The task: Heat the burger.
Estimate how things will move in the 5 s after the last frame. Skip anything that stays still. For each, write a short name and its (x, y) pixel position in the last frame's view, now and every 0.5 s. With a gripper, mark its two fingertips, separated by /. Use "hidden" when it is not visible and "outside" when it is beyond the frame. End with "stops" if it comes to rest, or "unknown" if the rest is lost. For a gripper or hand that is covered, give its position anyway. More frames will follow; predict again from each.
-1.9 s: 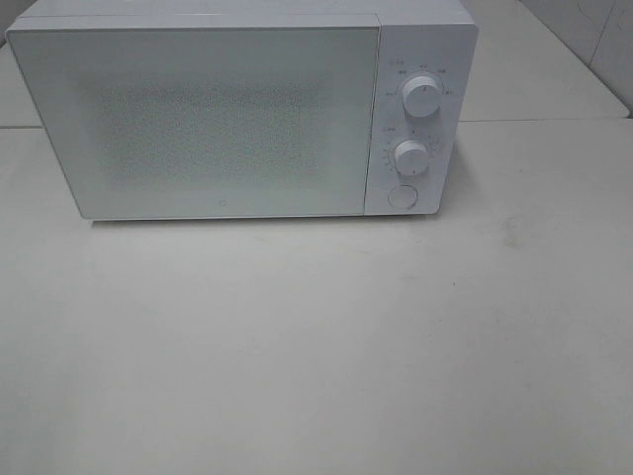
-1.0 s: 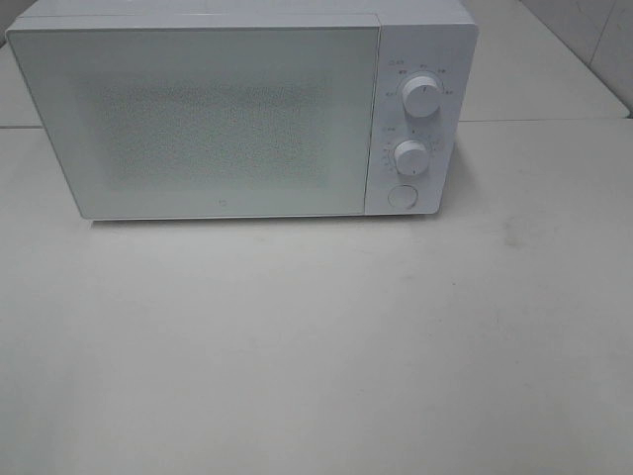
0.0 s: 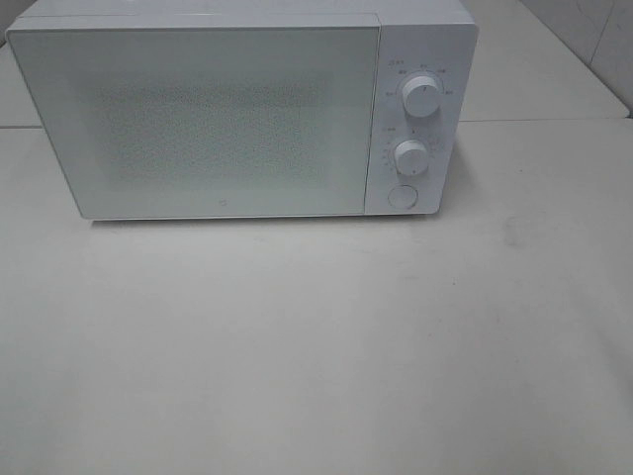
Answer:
black robot gripper: outside outside (591, 132)/(599, 132) (563, 155)/(570, 155) (489, 193)/(497, 193) (425, 216)/(433, 216) (394, 212)/(401, 213) (401, 204)/(407, 207) (416, 209)/(418, 215) stops

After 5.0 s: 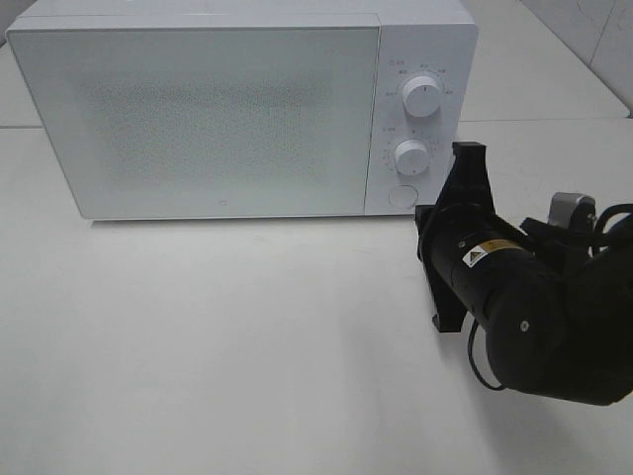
white microwave door: (210, 125) (210, 125) (210, 125) (210, 125) (210, 125) (207, 129) (198, 147) (189, 165) (168, 183) (147, 202) (140, 208)
black robot gripper: (420, 210)/(420, 217) (404, 214)/(404, 221) (399, 203)/(399, 210) (399, 197)/(399, 204) (400, 193)/(400, 200) (399, 194)/(399, 201) (398, 193)/(398, 200) (398, 192)/(398, 199) (399, 194)/(399, 201) (401, 195)/(401, 202) (396, 217)/(398, 223)

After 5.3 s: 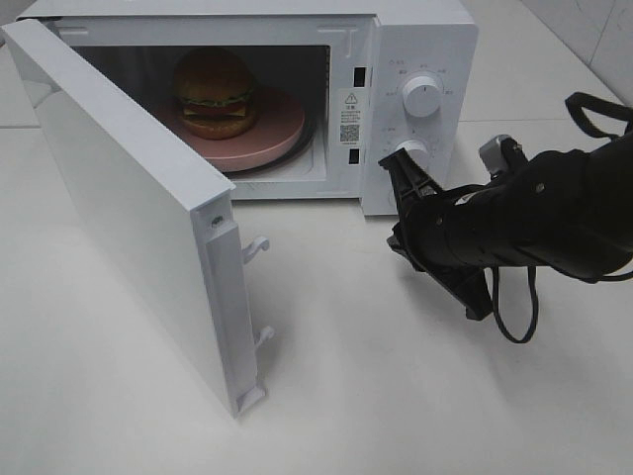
black robot gripper: (391, 237)/(394, 243) (378, 247)/(384, 251) (375, 253)/(382, 253) (382, 252)/(389, 251) (396, 243)/(400, 245) (405, 232)/(407, 241) (385, 217)/(391, 245) (353, 197)/(361, 234) (311, 172)/(320, 210) (287, 164)/(295, 202) (270, 162)/(276, 199)

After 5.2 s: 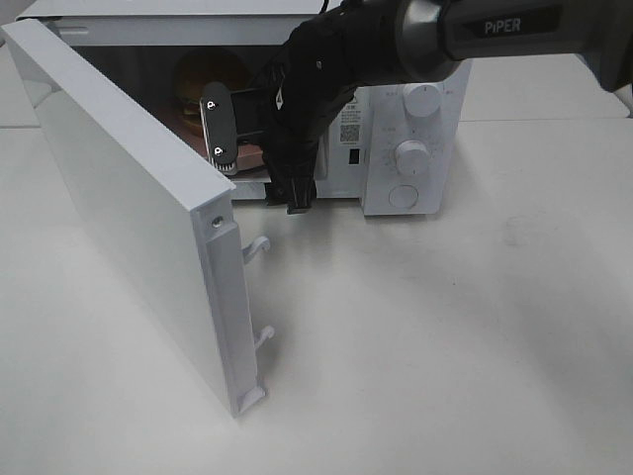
pink plate: (228, 128) (228, 128) (228, 128) (233, 127) (238, 135) (226, 158) (226, 170) (254, 190) (282, 210) (316, 227) (356, 241)
burger: (215, 94) (215, 94) (215, 94) (221, 93) (228, 99) (208, 119) (208, 132) (236, 152) (264, 173) (297, 185) (334, 192)
black robot gripper: (262, 161)/(267, 198) (257, 163)/(264, 201) (247, 164)/(252, 203) (247, 163)/(250, 179) (247, 169)/(249, 181) (249, 192)/(252, 203) (259, 203)/(263, 213) (292, 224)/(296, 235) (325, 246)/(329, 256) (364, 269)/(371, 283) (408, 295)/(418, 313)

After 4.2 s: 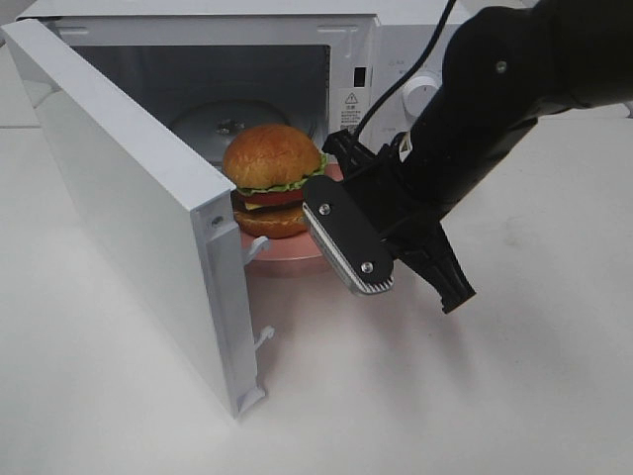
pink plate: (293, 218) (332, 233) (372, 247) (426, 242) (495, 232) (581, 247) (631, 243) (631, 254) hidden hidden hidden
burger: (275, 181) (312, 188) (349, 195) (399, 179) (465, 159) (560, 178) (631, 178) hidden hidden hidden hidden
black robot gripper: (338, 254)/(342, 265) (382, 279)/(390, 295) (426, 305)/(437, 325) (475, 308)/(487, 332) (535, 306)/(546, 331) (604, 330)/(613, 357) outside outside outside outside outside

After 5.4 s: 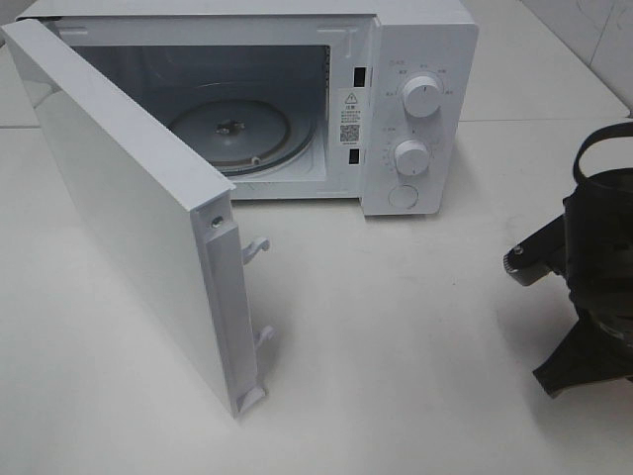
pink plate: hidden (631, 374) (631, 372) (631, 364) stops
black robot gripper: (631, 361)/(631, 376) (631, 381)/(619, 396) (624, 386)/(605, 403) (625, 374)/(591, 394) (623, 366)/(577, 394) outside outside outside outside outside outside

